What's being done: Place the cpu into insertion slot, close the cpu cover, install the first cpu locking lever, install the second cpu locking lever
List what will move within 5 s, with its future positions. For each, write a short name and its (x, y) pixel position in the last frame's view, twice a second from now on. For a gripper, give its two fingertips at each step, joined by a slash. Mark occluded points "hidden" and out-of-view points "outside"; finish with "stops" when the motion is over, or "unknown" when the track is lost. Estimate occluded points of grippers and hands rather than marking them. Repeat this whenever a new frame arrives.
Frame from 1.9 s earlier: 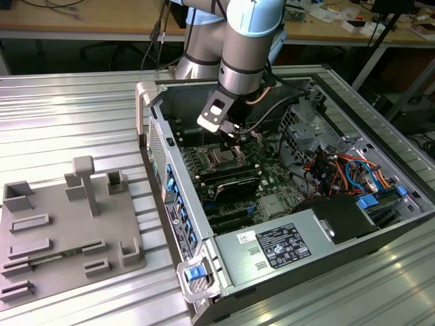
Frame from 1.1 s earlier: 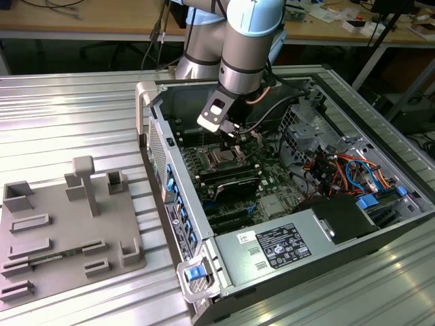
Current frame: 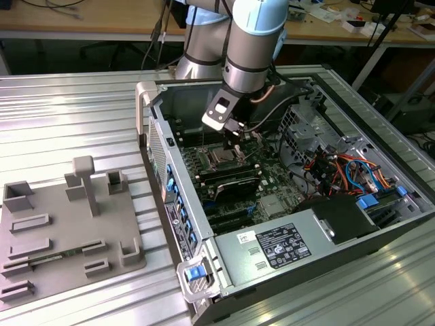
gripper: (231, 144)/(230, 144) (232, 138)/(232, 138) (237, 136)/(237, 136) (244, 135)/(244, 135) (245, 131)/(245, 131) (248, 129)/(248, 128) (253, 128)/(253, 127) (253, 128)/(253, 127) (255, 127)/(255, 126) (258, 126)/(258, 126) (265, 125)/(265, 124)

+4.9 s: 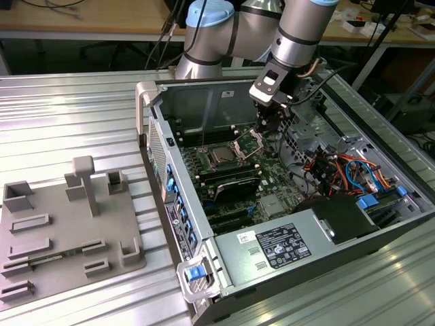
gripper: (264, 125)/(264, 125) (268, 124)/(268, 124) (270, 124)/(270, 124) (270, 124)/(270, 124) (269, 127)/(269, 126) (268, 130)/(268, 130) (267, 132)/(267, 132) (264, 133)/(264, 132) (261, 133)/(261, 133) (256, 134)/(256, 134) (249, 135)/(249, 135)

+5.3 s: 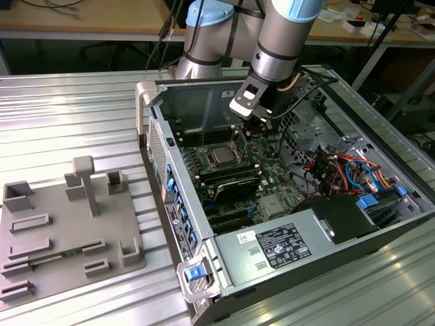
metal CPU socket cover: (239, 142) (236, 142) (232, 143) (229, 144) (227, 146) (224, 149) (223, 151) (223, 153) stops
gripper: (247, 136)/(247, 136) (244, 136)/(244, 136) (240, 137)/(240, 137) (233, 140)/(233, 139) (227, 142)/(227, 142) (221, 144)/(221, 144) (218, 146)/(218, 146) (217, 149)/(217, 149) stops

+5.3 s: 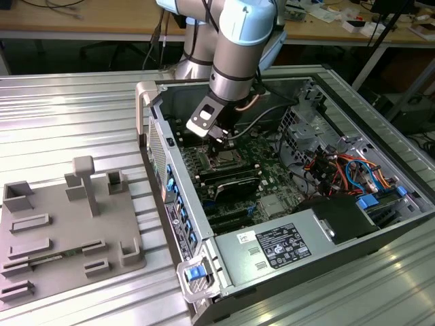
gripper: (215, 151)/(215, 151) (216, 149)/(216, 149) (223, 148)/(223, 147) (224, 147)/(224, 147) (224, 147)/(224, 147) (224, 147)/(224, 147) (225, 144)/(225, 144) (227, 140)/(226, 139) (229, 133)/(229, 133) stops

